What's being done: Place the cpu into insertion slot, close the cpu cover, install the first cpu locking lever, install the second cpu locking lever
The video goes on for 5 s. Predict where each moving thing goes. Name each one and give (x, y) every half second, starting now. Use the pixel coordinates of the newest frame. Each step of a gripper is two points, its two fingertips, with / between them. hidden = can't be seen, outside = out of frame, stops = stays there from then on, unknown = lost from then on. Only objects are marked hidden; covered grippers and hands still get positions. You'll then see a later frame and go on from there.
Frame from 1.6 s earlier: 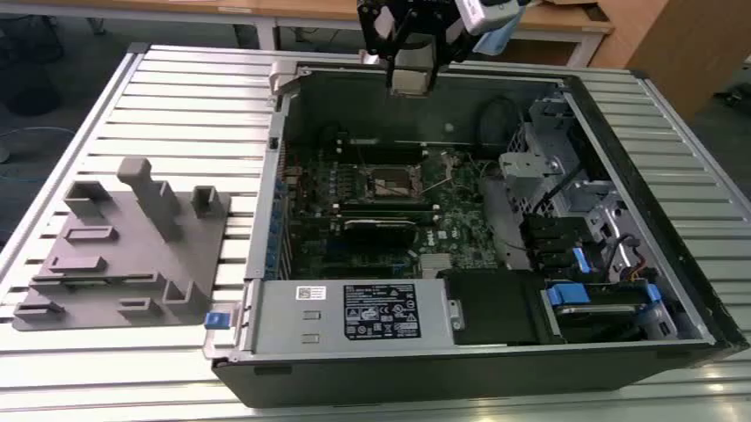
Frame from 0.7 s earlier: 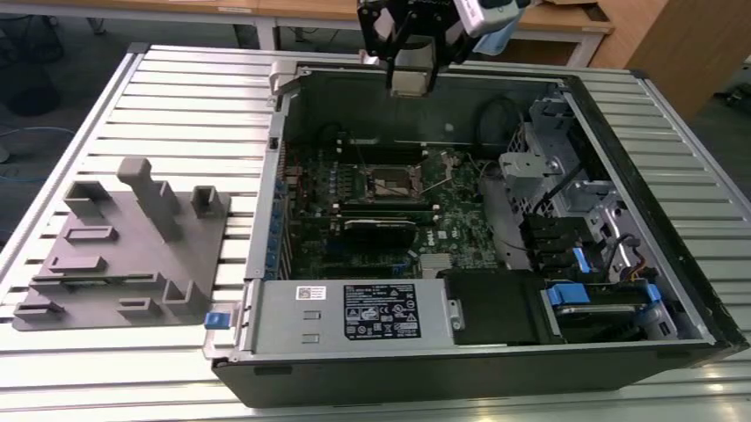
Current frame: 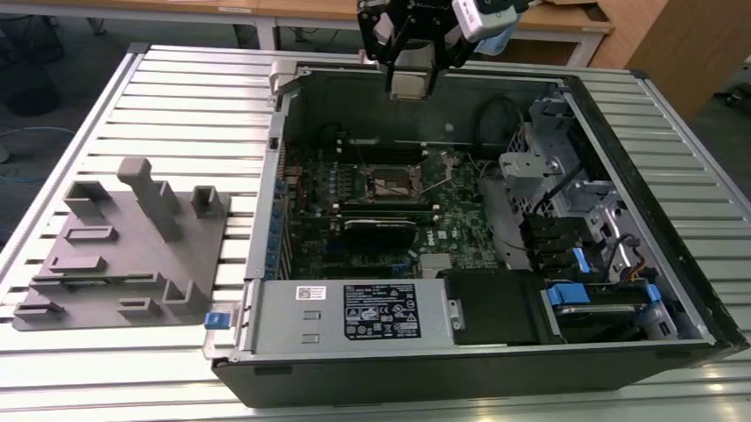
silver cpu chip: (408, 86) (408, 86) (408, 86) (408, 88) (408, 90) (407, 92) (408, 94) (408, 97) (408, 101) (408, 105) (407, 109)
gripper: (423, 105)/(390, 103) (423, 106)/(390, 104) (423, 106)/(390, 104) (422, 109)/(389, 107) (422, 111)/(389, 109) (422, 111)/(389, 109) (422, 111)/(389, 109) (423, 114)/(390, 113) (424, 117)/(391, 116) (424, 120)/(391, 119) (422, 125)/(390, 125)

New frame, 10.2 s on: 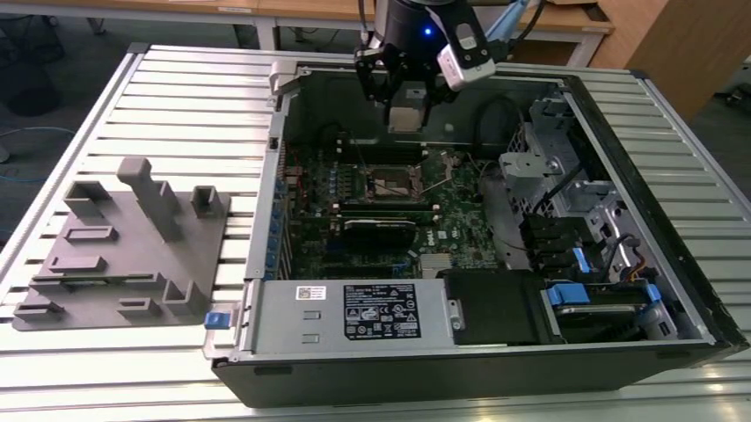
silver cpu chip: (405, 118) (404, 123) (403, 126) (402, 130) (402, 133) (401, 136) (400, 139) (400, 142) (399, 144) stops
gripper: (419, 134)/(388, 133) (419, 136)/(388, 136) (418, 139)/(387, 139) (417, 143)/(387, 142) (416, 146)/(386, 145) (416, 146)/(386, 146) (415, 150)/(386, 150) (414, 154)/(384, 154) stops

